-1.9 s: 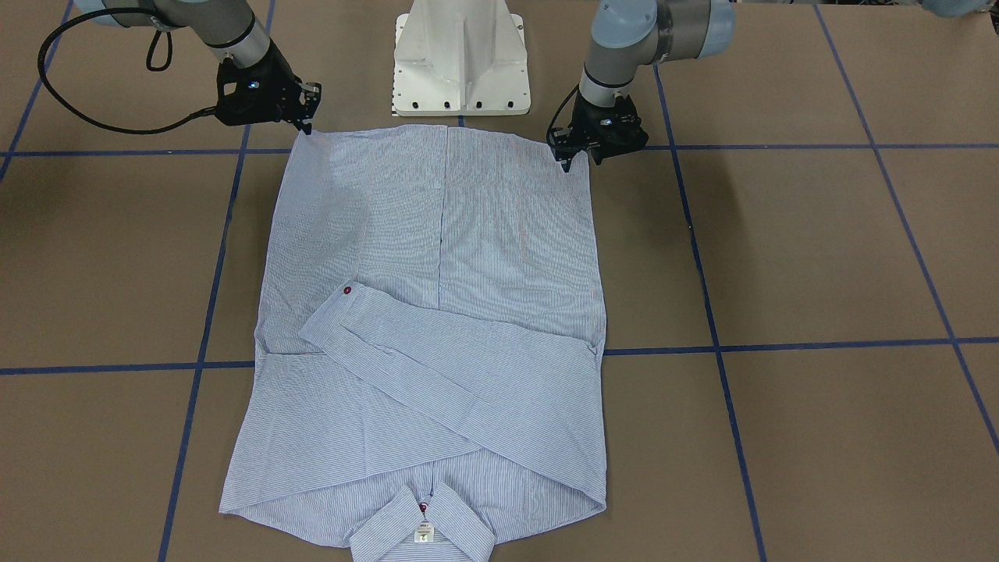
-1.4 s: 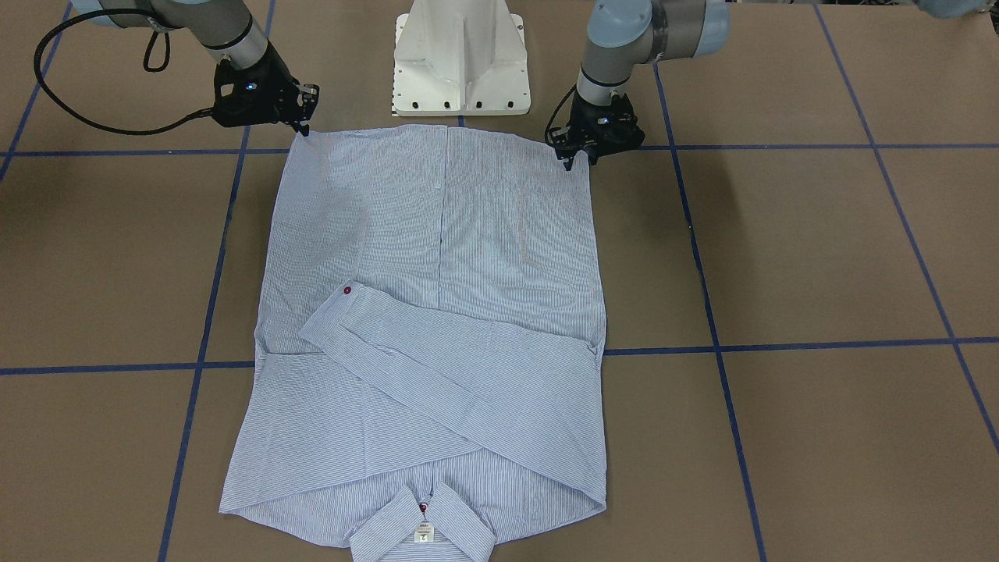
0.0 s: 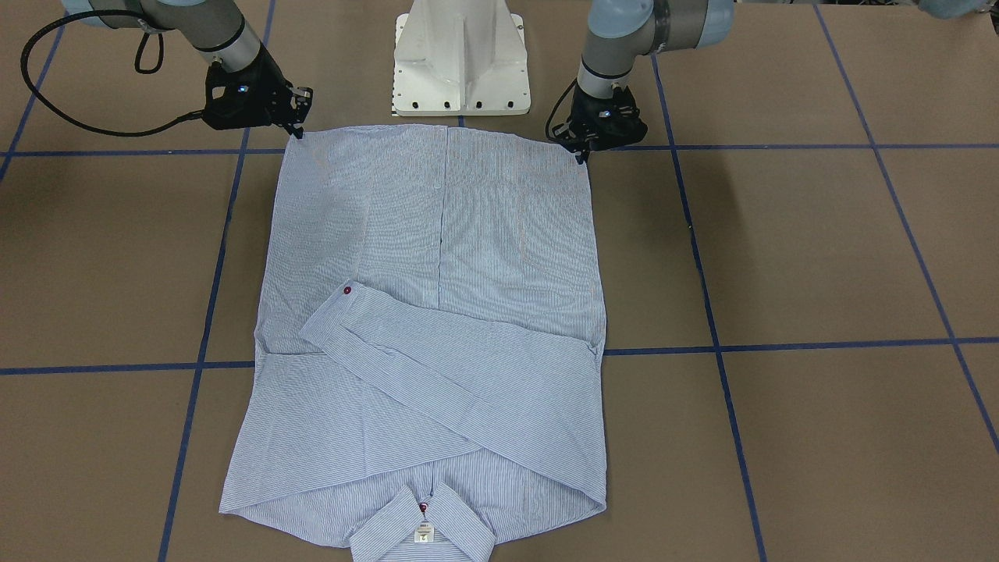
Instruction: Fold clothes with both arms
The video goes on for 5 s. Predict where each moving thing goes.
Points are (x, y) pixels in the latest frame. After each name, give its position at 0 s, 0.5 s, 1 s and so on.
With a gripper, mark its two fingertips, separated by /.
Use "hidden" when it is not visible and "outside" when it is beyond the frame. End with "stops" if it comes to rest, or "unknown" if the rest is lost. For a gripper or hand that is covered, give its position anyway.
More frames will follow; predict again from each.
light blue striped shirt: (428, 342) (432, 327) (434, 316) (433, 313) (433, 310) (432, 308) (431, 308) (431, 310) (431, 313) (427, 304) (423, 281)
robot's left gripper: (582, 150)/(581, 150) (581, 119)/(580, 119) (581, 108)/(580, 108) (583, 111)/(583, 111) (584, 113)/(584, 113) (588, 120)/(587, 120) (590, 123)/(589, 123) (590, 124)/(590, 124) (588, 122)/(587, 122) (581, 100)/(581, 100) (585, 82)/(584, 82)
robot's right gripper: (299, 134)/(298, 135) (302, 105)/(301, 105) (290, 84)/(289, 84) (281, 90)/(280, 90) (275, 97)/(274, 97) (270, 101)/(269, 101) (266, 108)/(265, 108) (263, 113)/(262, 113) (263, 110)/(262, 110) (262, 89)/(261, 89) (240, 64)/(239, 64)

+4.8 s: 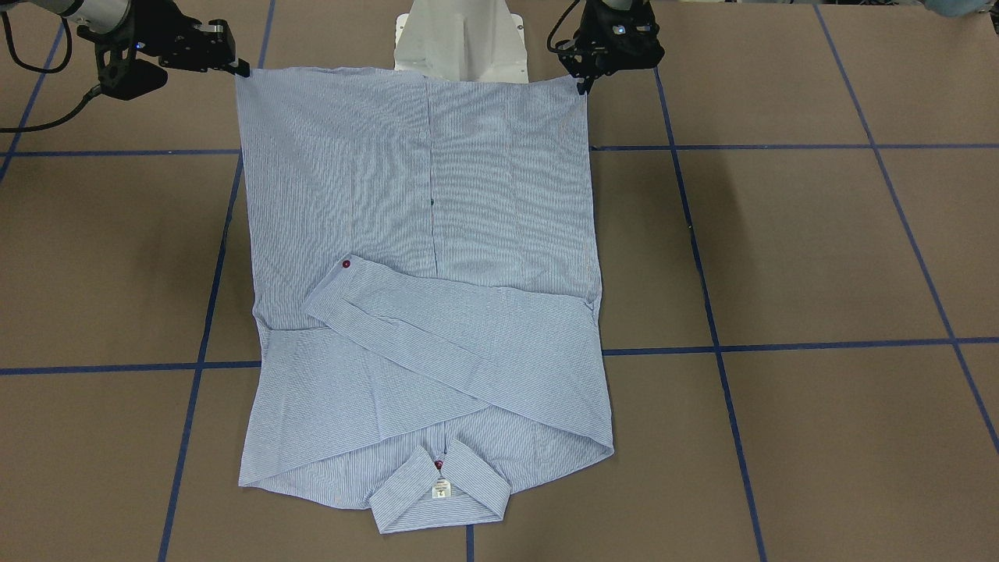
light blue striped shirt: (423, 293) (422, 265) (422, 236) (423, 239) (424, 250) (426, 260) (426, 281) (426, 303) (426, 325) stops
robot's left gripper: (582, 93)/(581, 93) (586, 69)/(585, 69) (586, 43)/(585, 43) (584, 43)/(584, 43) (579, 61)/(578, 61) (586, 82)/(585, 82) (597, 113)/(596, 113) (600, 163)/(599, 163) (596, 221)/(595, 221) (600, 281)/(599, 281) (606, 326)/(605, 326)
robot's right gripper: (249, 73)/(248, 74) (235, 55)/(235, 55) (229, 39)/(229, 39) (229, 48)/(228, 49) (236, 86)/(235, 87) (239, 118)/(239, 118) (237, 154)/(236, 154) (230, 203)/(229, 203) (230, 260)/(229, 260) (225, 304)/(224, 304) (212, 342)/(212, 342)

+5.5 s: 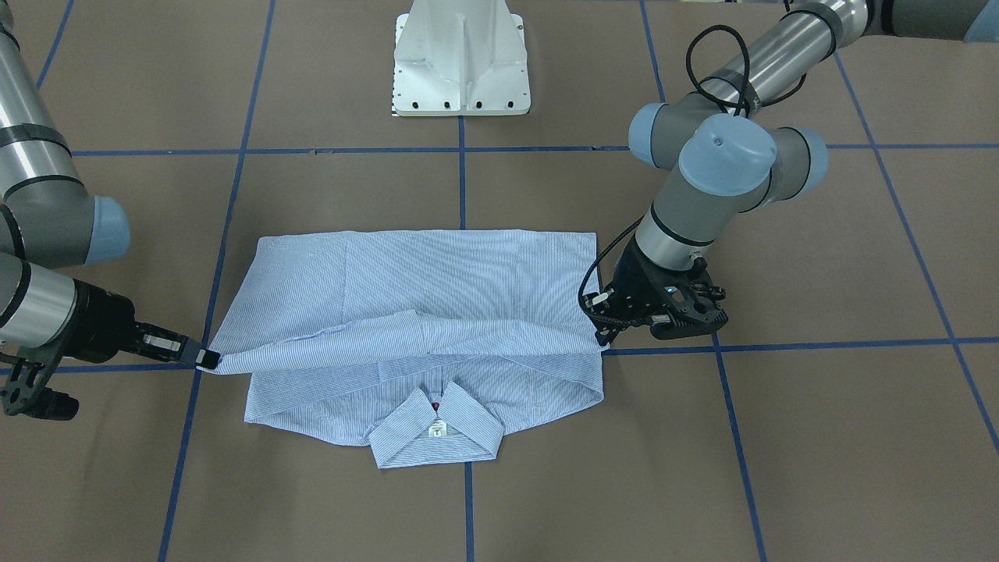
robot's left gripper: (602, 342)/(601, 342) (614, 347)/(614, 348) (623, 346)/(622, 346) (630, 341)/(605, 345) (650, 334)/(597, 341) (647, 323)/(593, 330) stops
robot's right gripper: (216, 362)/(216, 362) (226, 366)/(225, 366) (239, 366)/(238, 366) (245, 367)/(231, 364) (239, 347)/(198, 341) (272, 286)/(230, 286) (299, 267)/(256, 269) (295, 266)/(252, 267) (293, 266)/(260, 267) (281, 263)/(274, 264) (275, 244)/(274, 244)

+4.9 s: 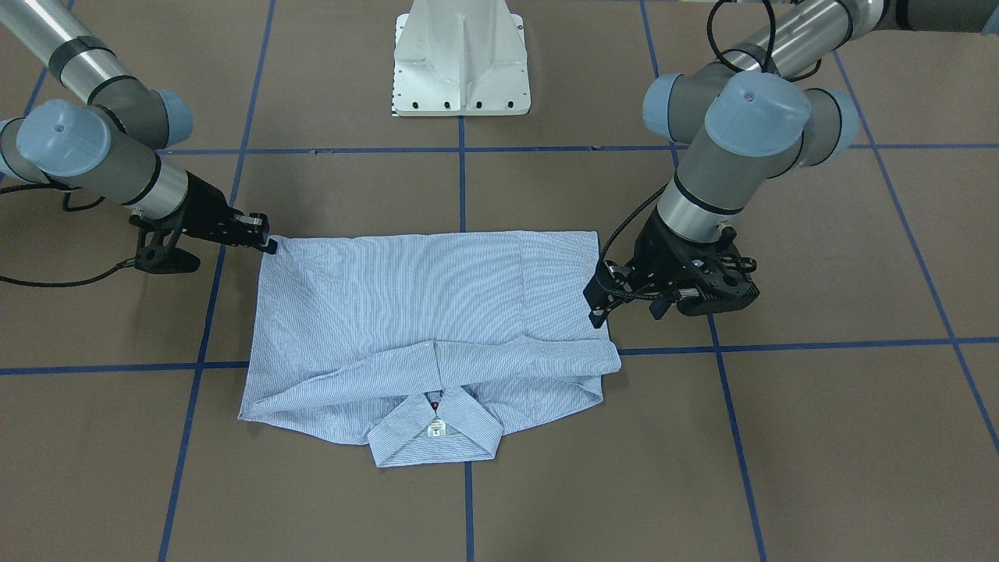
light blue striped shirt: (428, 336) (407, 306) (388, 277) (374, 252) (361, 227) (353, 211) stops
robot's left gripper: (651, 317)/(595, 324) (652, 318)/(596, 325) (653, 317)/(597, 324) (652, 315)/(596, 321) (631, 278)/(576, 278) (551, 204)/(504, 208) (530, 176)/(488, 189) (534, 183)/(494, 198) (535, 189)/(498, 203) (536, 193)/(502, 207) (533, 196)/(505, 208)
robot's right gripper: (275, 250)/(274, 250) (274, 184)/(273, 184) (267, 99)/(267, 99) (263, 54)/(260, 55) (270, 77)/(241, 86) (250, 120)/(211, 137) (245, 132)/(206, 149) stops

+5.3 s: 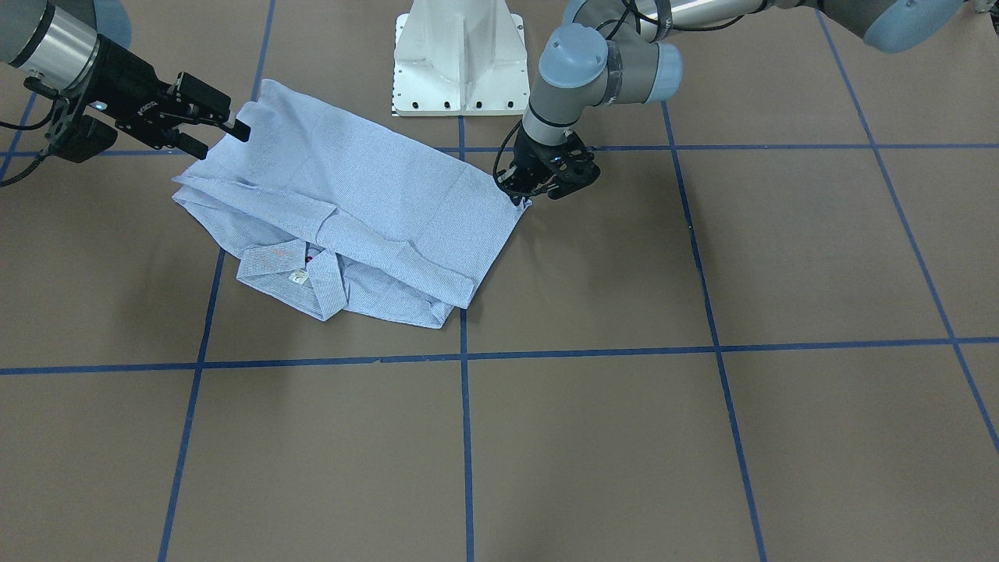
light blue striped shirt: (353, 211) (353, 211) (367, 240) (382, 273) (408, 312) (420, 331) (424, 339) stops
robot's left gripper: (523, 199)/(511, 205) (513, 197)/(512, 197) (520, 240)/(519, 241) (520, 348)/(520, 348) (529, 425)/(528, 425) (524, 456)/(523, 457) (523, 458)/(506, 463) (574, 431)/(522, 444) (607, 381)/(557, 388) (630, 321)/(581, 325) (637, 309)/(589, 312)
robot's right gripper: (249, 138)/(209, 155) (248, 139)/(208, 156) (246, 144)/(207, 160) (244, 146)/(204, 162) (240, 148)/(201, 164) (238, 150)/(199, 166) (236, 153)/(197, 169) (256, 164)/(215, 181) (312, 197)/(262, 208) (381, 234)/(320, 240) (421, 284)/(363, 290)

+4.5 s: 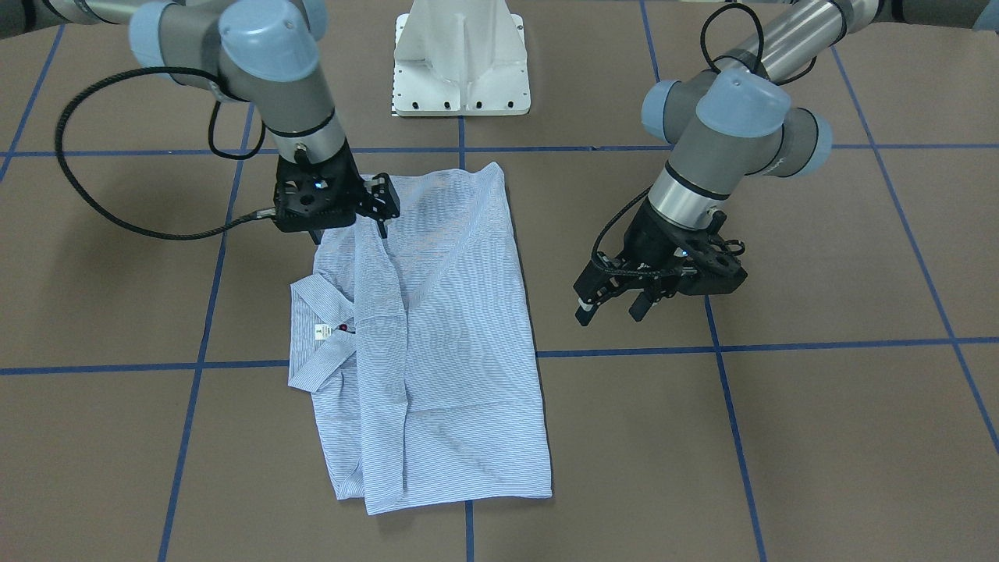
robot's left gripper: (631, 320)/(581, 324) (637, 309)/(589, 312) (634, 308)/(585, 311) (632, 307)/(584, 310) (632, 308)/(584, 311) (630, 307)/(582, 311) (625, 305)/(577, 308) (620, 303)/(572, 305) (609, 296)/(561, 299) (604, 291)/(556, 292) (605, 291)/(557, 292)
robot's right gripper: (382, 235)/(322, 241) (422, 286)/(364, 291) (421, 300)/(365, 305) (419, 301)/(365, 306) (412, 305)/(359, 311) (402, 308)/(349, 314) (379, 319)/(324, 327) (326, 330)/(267, 339) (264, 327)/(200, 339) (275, 329)/(209, 344) (334, 372)/(271, 392)

